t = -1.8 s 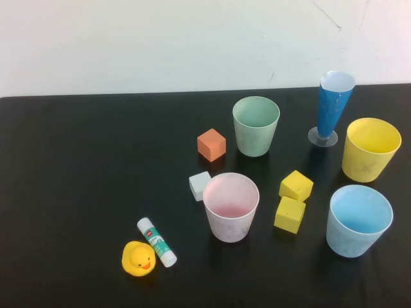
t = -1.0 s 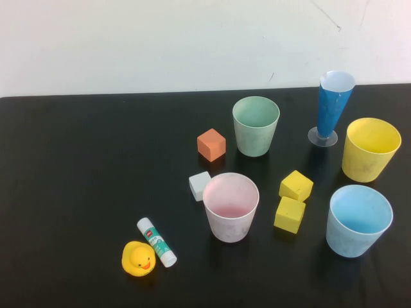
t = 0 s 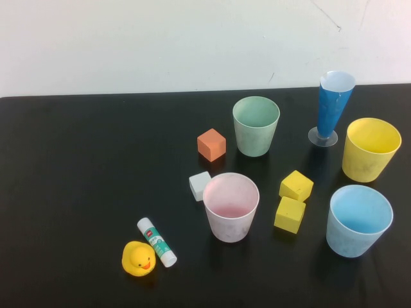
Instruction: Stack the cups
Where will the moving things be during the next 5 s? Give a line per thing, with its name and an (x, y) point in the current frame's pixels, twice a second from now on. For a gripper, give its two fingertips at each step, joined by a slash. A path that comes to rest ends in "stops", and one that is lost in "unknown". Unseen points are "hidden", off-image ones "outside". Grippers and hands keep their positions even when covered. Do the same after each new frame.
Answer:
green cup: (256, 125) (256, 125) (256, 125) (256, 125) (256, 125) (256, 125) (248, 124) (253, 104) (255, 143) (247, 162) (239, 180)
robot's left gripper: outside outside outside (69, 216)/(69, 216) (208, 112)/(208, 112) (237, 102)/(265, 104) (239, 115)/(254, 118) (258, 96)/(259, 97) (254, 120)/(255, 121) (245, 160)/(245, 161) (244, 158)/(259, 175)

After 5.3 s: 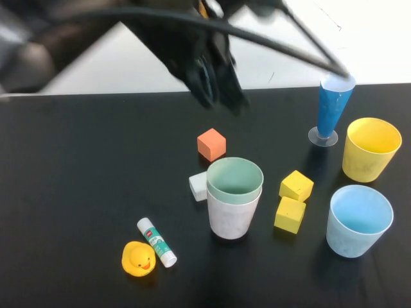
green cup: (234, 191) (232, 194) (229, 197) (228, 198) (228, 198) (228, 198) (228, 198) (230, 197) (228, 197) stops
yellow cup: (370, 149) (370, 149) (371, 149) (378, 169) (383, 198) (365, 207) (342, 180) (265, 119) (234, 168) (224, 180) (227, 180)
light blue cup: (358, 220) (358, 220) (358, 220) (358, 220) (359, 220) (361, 217) (335, 191) (256, 130) (232, 178) (225, 189) (227, 188)
robot's left gripper: (230, 90)/(232, 92) outside outside (27, 94)/(27, 94) (68, 148)/(68, 148) (68, 142)/(68, 142) (68, 145)/(68, 145) (65, 156)/(66, 156) (63, 158)/(63, 158) outside outside
robot's right gripper: outside (388, 126)/(408, 111) (370, 154)/(378, 147) (388, 93)/(388, 93) (399, 190)/(399, 189) (375, 199)/(381, 190) (344, 185)/(346, 183) (252, 114)/(253, 111) (241, 154)/(246, 144) (285, 26)/(287, 22) outside

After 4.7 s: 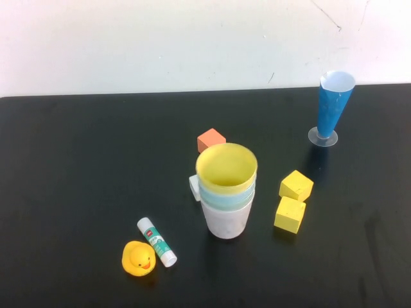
robot's left gripper: outside outside (38, 282)/(39, 282) (51, 297)/(51, 297) (34, 294)/(34, 294) outside outside stops

